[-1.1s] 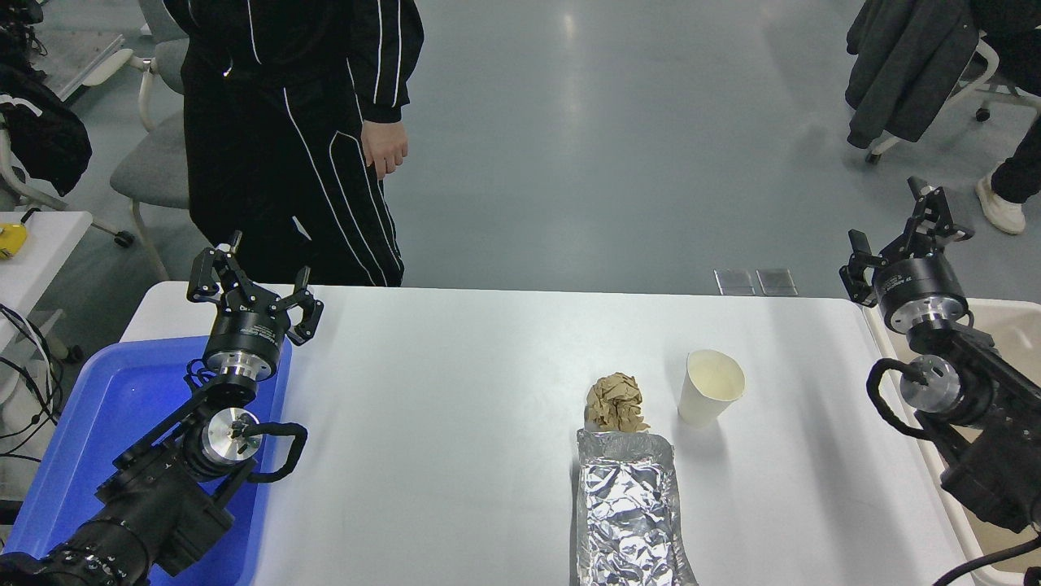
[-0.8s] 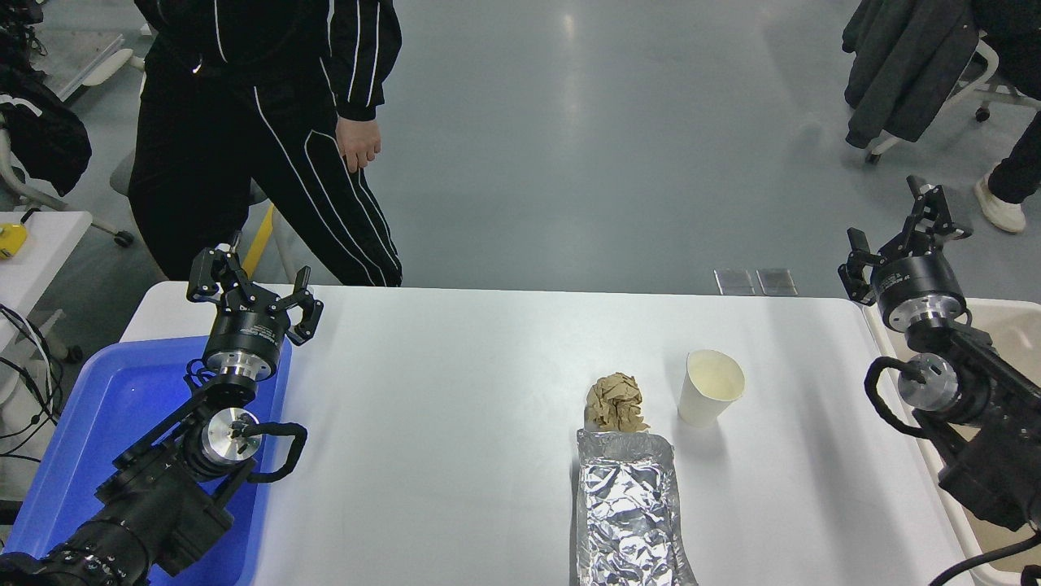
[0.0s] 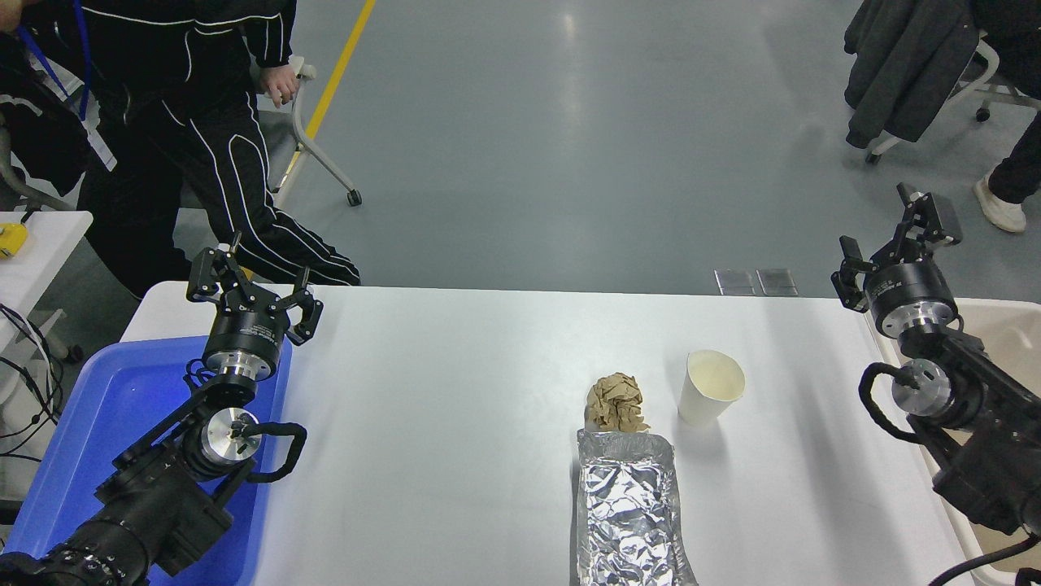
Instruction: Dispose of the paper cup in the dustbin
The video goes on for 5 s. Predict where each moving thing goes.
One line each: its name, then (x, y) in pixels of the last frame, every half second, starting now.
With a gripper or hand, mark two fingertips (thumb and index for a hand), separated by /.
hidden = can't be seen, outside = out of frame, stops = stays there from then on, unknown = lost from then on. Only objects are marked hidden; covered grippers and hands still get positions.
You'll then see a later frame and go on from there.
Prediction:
white paper cup: (711, 386) (711, 386) (711, 386) (711, 386) (711, 386) (711, 386) (711, 386) (711, 386) (714, 389) (707, 382) (698, 304)
human hand on the left: outside (112, 72)/(85, 72) (119, 91)/(101, 103) (130, 110)/(118, 128) (140, 128)/(124, 146) (159, 139)/(140, 158) (159, 135)/(141, 153) (156, 147)/(141, 168) (138, 177)/(127, 202) (143, 172)/(133, 195) (145, 171)/(135, 194)
human hand on the right: (265, 93)/(276, 106) (255, 88)/(270, 103) (158, 105)/(167, 117) (170, 126)/(175, 138) (174, 133)/(178, 148) (179, 134)/(185, 148) (185, 139)/(190, 152) (185, 152)/(190, 165) (184, 171)/(189, 186) stops
robot's right gripper: (907, 180)/(852, 228) (903, 190)/(849, 237) (900, 166)/(863, 222) (777, 171)/(805, 211) (700, 282)/(752, 265) (684, 352)/(726, 318) (694, 378)/(728, 350) (720, 376)/(729, 369) (727, 379)/(727, 379) (717, 377)/(717, 377) (713, 297)/(713, 297)

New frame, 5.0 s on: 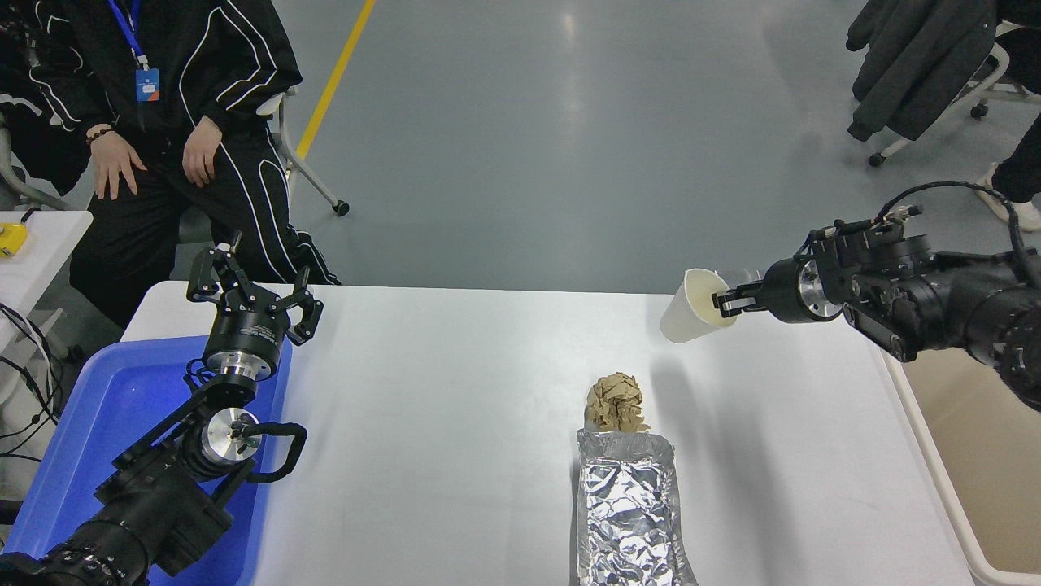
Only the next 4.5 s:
white paper cup: (696, 306) (793, 211) (943, 194) hidden hidden (1010, 444) (991, 461) hidden hidden hidden
robot's right gripper: (712, 300)/(712, 300) (831, 210)/(831, 210) outside outside outside outside (1021, 425)/outside (1039, 313)/outside (1007, 124)/(994, 193) (895, 16)/(854, 90)

